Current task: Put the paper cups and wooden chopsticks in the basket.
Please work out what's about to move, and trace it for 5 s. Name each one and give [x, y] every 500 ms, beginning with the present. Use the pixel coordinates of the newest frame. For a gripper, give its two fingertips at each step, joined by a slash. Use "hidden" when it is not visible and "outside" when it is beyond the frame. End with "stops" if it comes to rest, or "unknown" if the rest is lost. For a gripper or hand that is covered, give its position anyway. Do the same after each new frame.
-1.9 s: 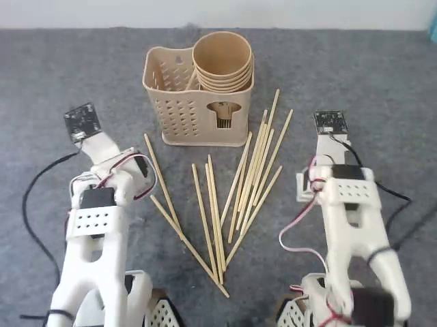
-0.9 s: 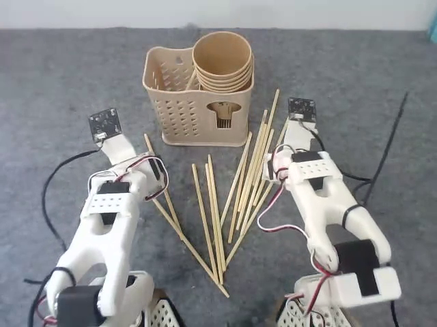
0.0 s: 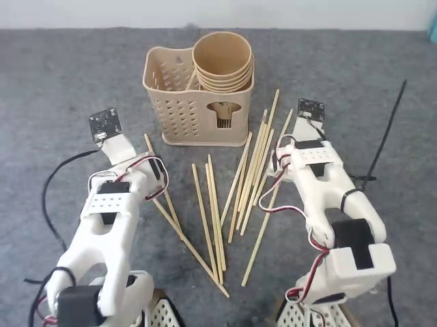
wooden chopstick: [263, 230] [265, 231] [268, 233] [268, 234] [270, 230] [280, 213] [281, 183] [245, 107] [206, 50] [194, 51] [181, 65]
wooden chopstick: [164, 187] [164, 187] [164, 187] [163, 187] [157, 190] [153, 187] [149, 184] [144, 183] [144, 183] [143, 180] [143, 179]
wooden chopstick: [190, 246] [190, 246] [190, 246] [190, 246] [188, 248] [184, 253] [180, 257] stops
left gripper: [145, 170]/[157, 162] [143, 163]/[156, 156] [142, 158]/[155, 151] [146, 156]/[155, 152] [143, 152]/[149, 150] [138, 146]/[143, 143] [131, 141]/[138, 138] [124, 141]/[132, 138] [124, 140]/[132, 138] [123, 137]/[130, 135] [122, 136]/[130, 134]
right gripper: [277, 179]/[283, 181] [279, 179]/[285, 180] [281, 178]/[287, 180] [281, 178]/[287, 180] [282, 174]/[288, 175] [286, 154]/[294, 153] [284, 125]/[293, 123] [253, 63]/[262, 61] [215, 0]/[225, 0] [192, 0]/[201, 0] [192, 12]/[200, 11]

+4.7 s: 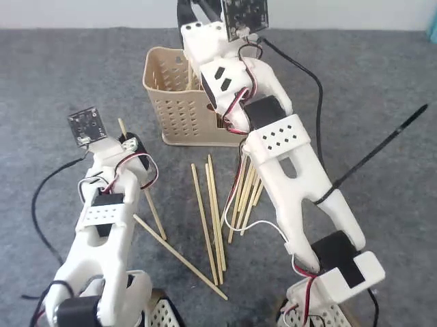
wooden chopstick: [190, 52] [175, 74] [175, 74] [175, 74] [175, 74] [175, 74] [175, 74] [175, 74] [170, 74] [165, 74] [163, 74]
wooden chopstick: [143, 179] [143, 179] [141, 179] [138, 179] [114, 150] [127, 82] [141, 42] [155, 54] [160, 64] [165, 75] [167, 79]
left gripper: [122, 136]/[130, 134] [122, 136]/[130, 134] [121, 136]/[128, 134] [117, 136]/[124, 134] [88, 110]/[96, 107] [96, 44]/[105, 43] [112, 0]/[121, 0] [135, 13]/[145, 13] [129, 79]/[139, 78] [123, 144]/[132, 144] [123, 201]/[137, 198]
right gripper: [183, 0]/[192, 0] [198, 20]/[205, 18] [272, 112]/[279, 111] [306, 180]/[313, 180] [299, 193]/[306, 191] [298, 187]/[305, 185] [297, 184]/[304, 181] stops

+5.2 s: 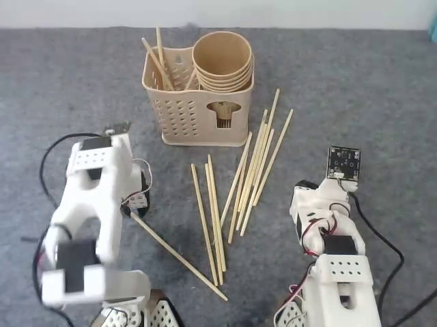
wooden chopstick: [180, 256] [179, 255] [179, 256] [178, 258] [177, 258] [177, 257] [178, 258] [178, 258] [178, 258] [162, 256] [134, 218]
left gripper: [126, 213]/[143, 214] [130, 211]/[154, 208] [133, 218]/[151, 214] [135, 222]/[147, 219] [128, 208]/[136, 205] [128, 204]/[139, 201] [136, 220]/[159, 217] [135, 223]/[168, 218] [138, 227]/[163, 221] [133, 216]/[145, 212] [115, 168]/[123, 165]

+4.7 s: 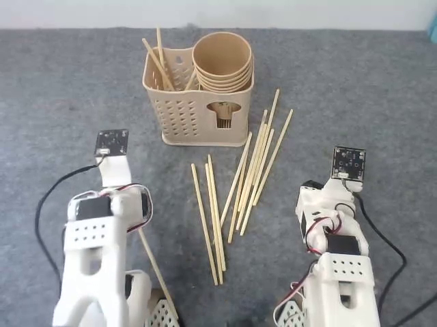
wooden chopstick: [151, 255] [123, 193] [119, 130] [116, 68] [141, 41] [161, 72] [164, 80] stops
left gripper: [128, 207]/[134, 205] [107, 142]/[116, 139] [92, 89]/[102, 86] [76, 36]/[88, 33] [113, 4]/[123, 3] [134, 2]/[153, 1] [139, 56]/[192, 57] [153, 167]/[192, 163] [176, 187]/[195, 185] [184, 191]/[202, 189] [186, 191]/[192, 191]

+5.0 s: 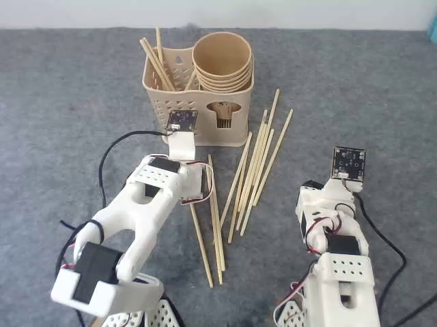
wooden chopstick: [197, 228] [199, 230] [199, 230] [199, 230] [199, 230] [190, 230] [186, 226] [183, 192] [167, 122] [157, 75] [158, 52]
left gripper: [186, 191]/[192, 191] [183, 191]/[189, 190] [169, 157]/[176, 156] [173, 180]/[185, 178] [178, 202]/[193, 200] [181, 196]/[191, 195] [187, 183]/[194, 183] [178, 149]/[186, 149] [141, 96]/[152, 96] [130, 46]/[141, 45] [137, 12]/[146, 11]

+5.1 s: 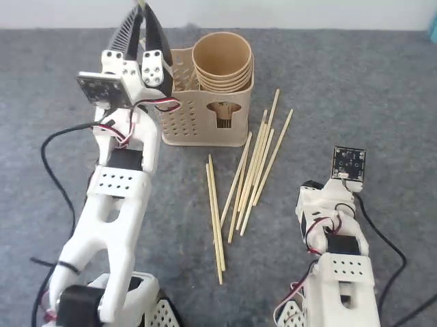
wooden chopstick: [158, 48] [190, 79] stops
wooden chopstick: [273, 157] [273, 157] [273, 157] [273, 157] [273, 157] [273, 157] [273, 157] [284, 162] [296, 154] [293, 151] [276, 121]
left gripper: [139, 5]/[147, 4] [126, 43]/[177, 43] [115, 160]/[163, 153] [134, 173]/[176, 170] [137, 170]/[178, 168] stops
right gripper: [304, 184]/[311, 181] [304, 184]/[311, 181] [307, 189]/[313, 187] [310, 149]/[317, 144] [294, 123]/[301, 120] [284, 132]/[293, 134] [281, 131]/[291, 134] [291, 128]/[297, 130] [309, 110]/[315, 111] [304, 96]/[312, 96] [286, 69]/[295, 69]

